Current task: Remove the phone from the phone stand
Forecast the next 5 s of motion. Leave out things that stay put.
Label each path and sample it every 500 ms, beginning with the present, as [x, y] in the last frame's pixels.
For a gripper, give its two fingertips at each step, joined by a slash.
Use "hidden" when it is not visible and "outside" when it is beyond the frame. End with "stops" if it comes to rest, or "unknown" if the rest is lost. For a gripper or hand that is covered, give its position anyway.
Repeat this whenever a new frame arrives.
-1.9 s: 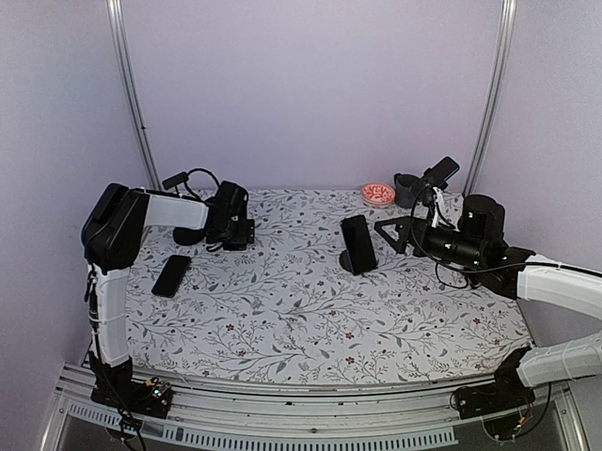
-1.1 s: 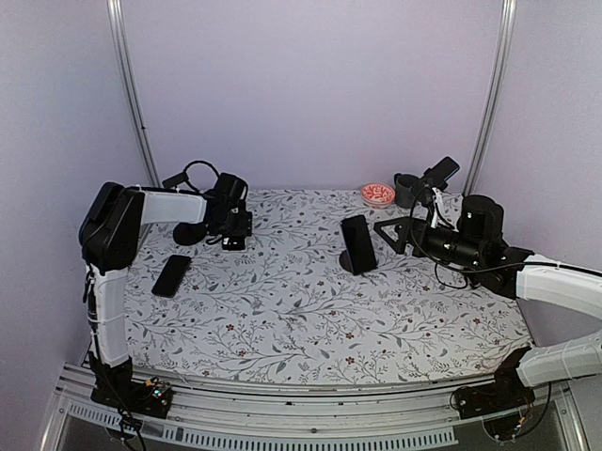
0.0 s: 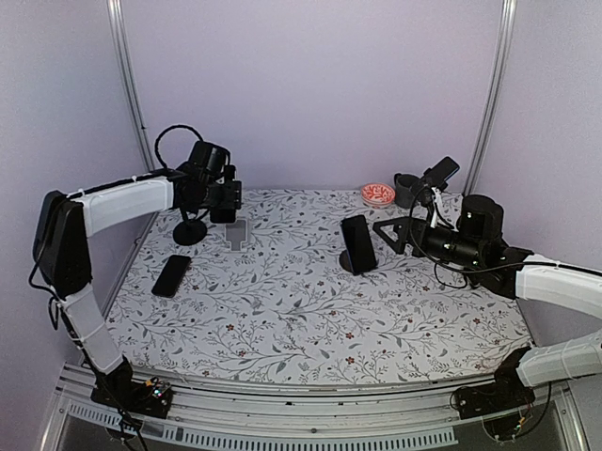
black phone with light rim: [224, 195] [218, 243] [218, 273] [221, 284] stops
robot's left gripper: [213, 198]/[239, 198] [200, 257]/[226, 259] [206, 278]/[232, 279] [210, 286]/[235, 288] [209, 282]/[241, 283] [208, 275]/[241, 276] [206, 251]/[240, 251] [210, 252]/[243, 252] [214, 248]/[247, 248] [217, 248]/[250, 248] [237, 240]/[269, 244]
robot's right gripper: [374, 226]/[394, 228] [371, 230]/[391, 231] [371, 231]/[390, 232] [371, 231]/[391, 233] [370, 233]/[390, 235] [369, 239]/[390, 241] [362, 240]/[384, 243] [356, 253]/[379, 253] [354, 260]/[377, 262] [352, 263]/[372, 267] [336, 272]/[355, 276]

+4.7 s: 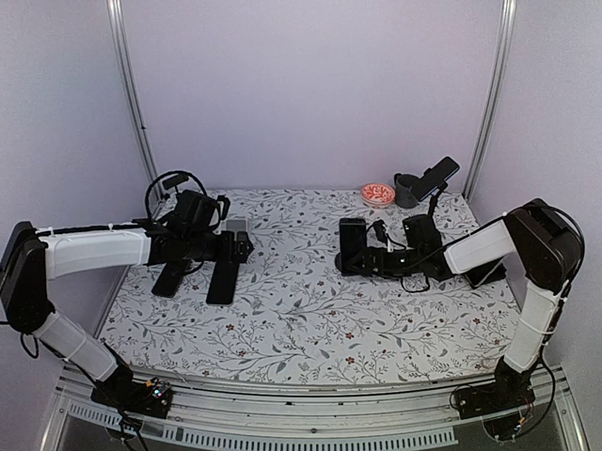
black phone with blue rim: [353, 246] [349, 247] [347, 248] [347, 248] [347, 248] [345, 247] [346, 229] [318, 216] [292, 224] [266, 231] [244, 235]
gray round-base phone stand: [351, 257] [347, 258] [344, 258] [344, 258] [344, 258] [344, 258] [344, 258] [344, 258] [344, 258] [338, 254] [321, 246]
robot's left gripper: [220, 247]/[252, 249] [254, 234]/[285, 239] [309, 237]/[338, 246] [327, 247]/[356, 257] [332, 253]/[360, 262] [335, 252]/[358, 259] [335, 235]/[358, 242] [308, 220]/[333, 226] [282, 228]/[308, 235] [256, 239]/[282, 245] [238, 239]/[264, 243]
robot's right gripper: [347, 266]/[367, 270] [337, 275]/[356, 278] [362, 254]/[381, 258] [369, 255]/[388, 259] [372, 253]/[391, 258] [372, 254]/[391, 258] [372, 254]/[391, 258] [367, 255]/[378, 257] [356, 261]/[364, 263] [348, 261]/[348, 261] [327, 248]/[327, 248]

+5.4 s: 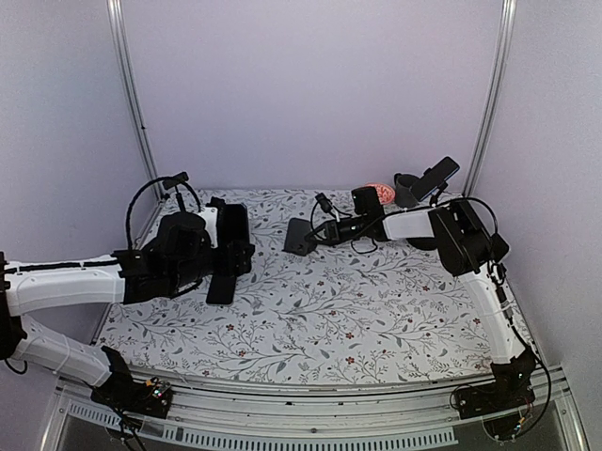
black phone with blue rim: [232, 239] [229, 245] [239, 257] [253, 271] [270, 281] [275, 283] [281, 283] [283, 288] stops
gray round-base phone stand: [300, 237] [284, 236] stops
robot's left gripper: [226, 245]/[252, 248] [222, 251]/[247, 254] [225, 263]/[250, 265] [244, 279]/[270, 281] [259, 290]/[284, 292] [264, 291]/[289, 293] [270, 291]/[296, 291] [265, 291]/[299, 291] [260, 285]/[295, 288] [268, 267]/[302, 272] [274, 260]/[307, 266]
robot's right gripper: [306, 240]/[306, 240] [290, 239]/[290, 239] [287, 242]/[294, 241] [295, 209]/[306, 204] [329, 209]/[343, 201] [350, 212]/[367, 202] [357, 220]/[375, 211] [361, 223]/[378, 214] [391, 220]/[409, 214] [446, 235]/[466, 244] [470, 259]/[488, 278]

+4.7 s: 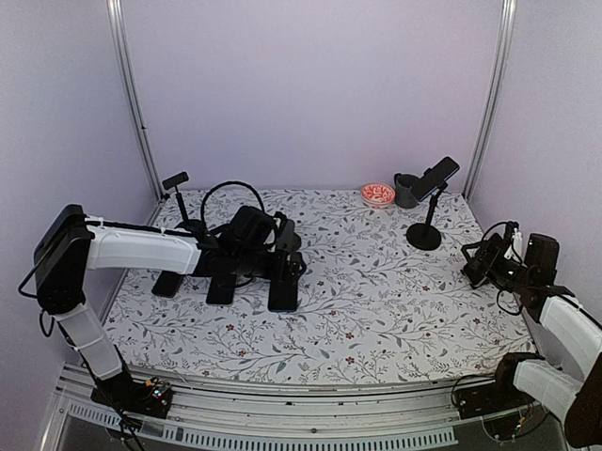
black phone with silver rim: [485, 258] [485, 258] [485, 258] [484, 257] [485, 254] [485, 252] [485, 250] [483, 247] [481, 245] [478, 241] [468, 247]
black folding phone stand: [485, 271] [485, 271] [485, 270] [484, 269] [485, 265] [485, 263] [485, 261] [483, 258] [481, 256] [478, 253] [468, 258]
robot's left gripper: [272, 263]/[305, 269] [275, 259]/[307, 265] [273, 257]/[306, 261] [277, 252]/[308, 256] [275, 251]/[306, 255] [272, 246]/[303, 250] [273, 247]/[304, 250] [272, 246]/[303, 249] [270, 246]/[301, 250] stops
robot's right gripper: [464, 248]/[483, 263] [472, 261]/[490, 282] [472, 262]/[492, 281] [471, 254]/[488, 271] [473, 250]/[487, 265] [473, 252]/[490, 270] [475, 252]/[491, 270] [476, 249]/[488, 261] [476, 250]/[483, 258] [476, 251]/[479, 254] [465, 257]/[467, 259]

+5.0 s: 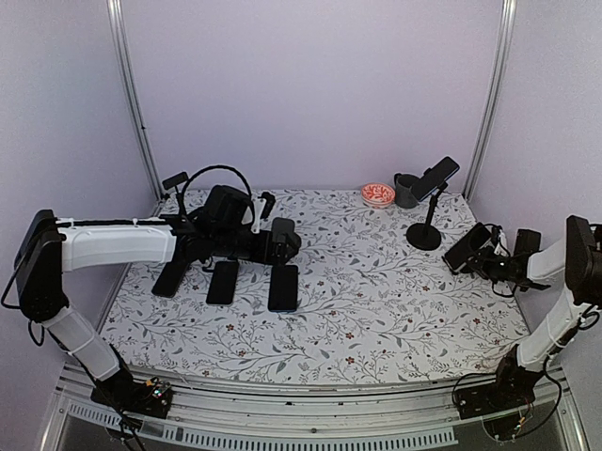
black phone with silver rim: [468, 247] [429, 258] [385, 271] [363, 280] [360, 282] [360, 282] [358, 282] [354, 279] [335, 269] [316, 259] [296, 248]
black folding phone stand: [468, 258] [429, 270] [384, 284] [362, 292] stops
robot's left gripper: [266, 247]/[297, 251] [269, 250]/[298, 255] [292, 265]/[320, 276] [318, 271]/[347, 284] [332, 271]/[363, 285] [344, 281]/[376, 296] [347, 284]/[374, 294] [344, 282]/[371, 292] [342, 257]/[370, 266] [307, 255]/[336, 263] [289, 248]/[318, 254]
robot's right gripper: [464, 257]/[466, 259] [431, 269]/[433, 271] [384, 286]/[386, 287] [365, 295]/[368, 294] [376, 289]/[383, 286] [396, 279]/[405, 278] [402, 283]/[412, 285] [403, 285]/[413, 289] [398, 289]/[407, 292] [370, 297]/[378, 300] [368, 288]/[374, 290]

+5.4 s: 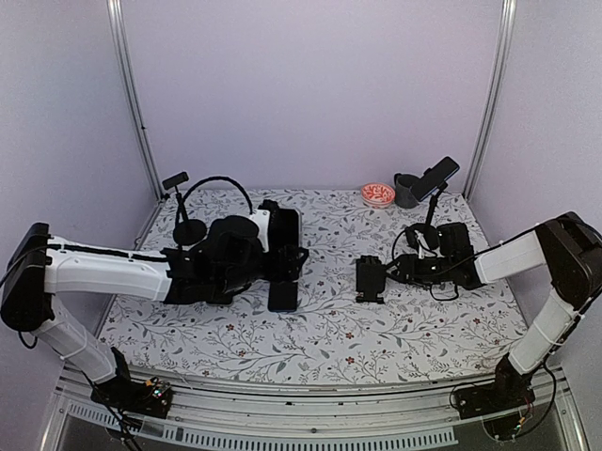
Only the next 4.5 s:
black phone with silver rim: [282, 245] [269, 246] [256, 246] [245, 246] [240, 247] [243, 251] [272, 259] [322, 273] [337, 290] [337, 295]
black folding phone stand: [371, 279] [371, 279] [371, 279] [367, 275] [349, 256] [332, 237] stops
robot's left gripper: [277, 248]/[306, 252] [265, 248]/[293, 252] [253, 248]/[280, 251] [243, 246]/[270, 248] [238, 250]/[264, 251] [238, 254]/[264, 255] [269, 263]/[296, 265] [320, 279]/[350, 282] [325, 301]/[354, 302] [321, 300]/[354, 298]
robot's right gripper: [382, 271]/[393, 274] [371, 270]/[397, 273] [355, 277]/[388, 281] [359, 276]/[384, 279] [334, 248]/[358, 250] [321, 237]/[346, 239] [325, 226]/[357, 228] [365, 202]/[396, 206] [391, 224]/[420, 228] [396, 226]/[424, 230]

